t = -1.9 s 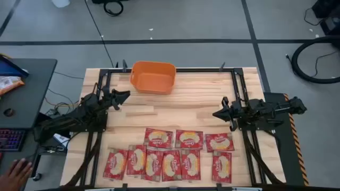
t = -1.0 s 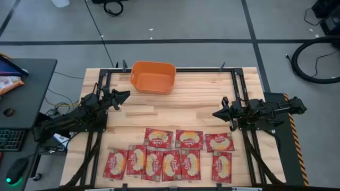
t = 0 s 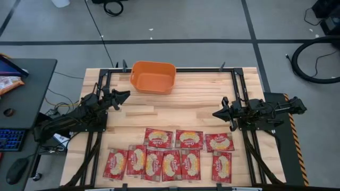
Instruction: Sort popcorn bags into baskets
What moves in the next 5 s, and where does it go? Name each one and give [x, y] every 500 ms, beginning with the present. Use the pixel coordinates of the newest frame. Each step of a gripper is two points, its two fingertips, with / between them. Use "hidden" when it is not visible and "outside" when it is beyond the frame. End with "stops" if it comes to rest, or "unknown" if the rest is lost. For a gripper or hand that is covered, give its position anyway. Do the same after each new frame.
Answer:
robot's left gripper: [130, 91]/[131, 93] [130, 91]/[130, 92] [129, 89]/[128, 89] [120, 75]/[118, 76] [147, 84]/[146, 85] [167, 100]/[167, 101] [175, 114]/[177, 117] [177, 115]/[179, 119] [178, 121]/[180, 126] [181, 137]/[183, 142] [174, 135]/[175, 142]
robot's right gripper: [213, 114]/[213, 114] [213, 114]/[213, 114] [213, 114]/[213, 114] [215, 100]/[215, 99] [236, 79]/[236, 79] [236, 77]/[236, 77] [227, 87]/[226, 86] [220, 91]/[220, 91] [215, 93]/[215, 93] [213, 99]/[213, 99] [212, 100]/[212, 100]

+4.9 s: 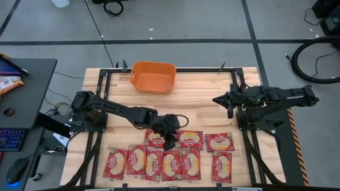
red popcorn bag: [158, 138] [158, 138] [158, 138] [158, 138] [158, 138] [158, 137] [159, 134] [160, 131] stops
robot's left gripper: [177, 135]/[178, 141] [161, 133]/[162, 139] [155, 130]/[155, 135] [152, 128]/[153, 134] [152, 128]/[152, 134] [149, 131]/[149, 134] [147, 129]/[147, 129] [153, 120]/[153, 121] [155, 118]/[156, 122] stops

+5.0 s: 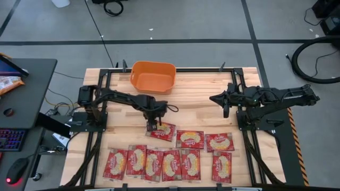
red popcorn bag: [161, 130] [161, 132] [161, 133] [161, 130] [159, 109] [157, 89] [155, 79] [154, 84] stops
robot's left gripper: [153, 118]/[154, 124] [154, 124]/[155, 130] [154, 130]/[154, 133] [152, 129]/[152, 129] [147, 107]/[148, 108] [145, 75]/[145, 76] [149, 75]/[149, 75] [151, 75]/[150, 81] [160, 109]/[159, 113] [151, 144]/[150, 149] [143, 146]/[142, 151]

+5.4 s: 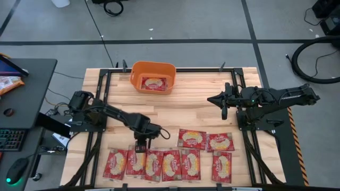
red popcorn bag: [137, 160] [137, 160] [136, 161] [135, 160] [137, 146] [144, 121] [154, 92] [159, 81] [159, 81] [155, 83] [155, 84]
robot's left gripper: [143, 141]/[142, 145] [145, 142]/[145, 149] [144, 146]/[143, 151] [142, 147]/[142, 147] [142, 137]/[142, 137] [149, 114]/[149, 114] [155, 86]/[155, 86] [156, 64]/[156, 64] [156, 74]/[156, 74] [148, 75]/[149, 76] [160, 92]/[161, 94]

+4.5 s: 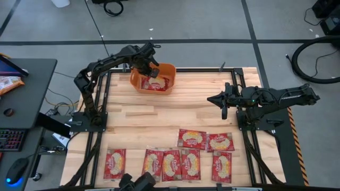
red popcorn bag: [115, 164] [115, 164] [115, 164] [115, 164] [115, 164] [118, 161] [132, 146] [136, 139] stops
robot's left gripper: [148, 75]/[149, 76] [160, 92]/[161, 94] [150, 136]/[151, 139] [128, 155]/[128, 158] [117, 151]/[118, 154] [119, 155]/[121, 158] [138, 137]/[140, 140] [132, 136]/[133, 137] [124, 136]/[130, 136] [127, 137]/[134, 138] [130, 138]/[134, 139]

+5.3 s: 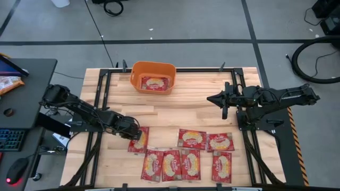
red popcorn bag: [139, 140] [143, 128] [148, 108] [151, 82] [153, 74] [153, 78] [155, 82] stops
red popcorn bag: [152, 165] [152, 165] [152, 166] [152, 166] [152, 166] [152, 166] [152, 166] [152, 166] [152, 166] [152, 166] [150, 157]
robot's left gripper: [133, 138]/[133, 138] [135, 132]/[136, 132] [141, 104]/[142, 105] [143, 75]/[143, 75] [149, 67]/[149, 67] [151, 70]/[151, 71] [155, 73]/[155, 76] [160, 98]/[159, 102] [157, 133]/[156, 138] [154, 162]/[153, 167] [150, 146]/[151, 152]
robot's right gripper: [207, 98]/[207, 98] [207, 98]/[207, 98] [207, 98]/[207, 97] [206, 97]/[206, 97] [202, 99]/[202, 98] [203, 94]/[203, 93] [203, 94]/[203, 93] [202, 96]/[202, 95] [201, 101]/[201, 101] [201, 104]/[201, 103] [201, 105]/[201, 104]

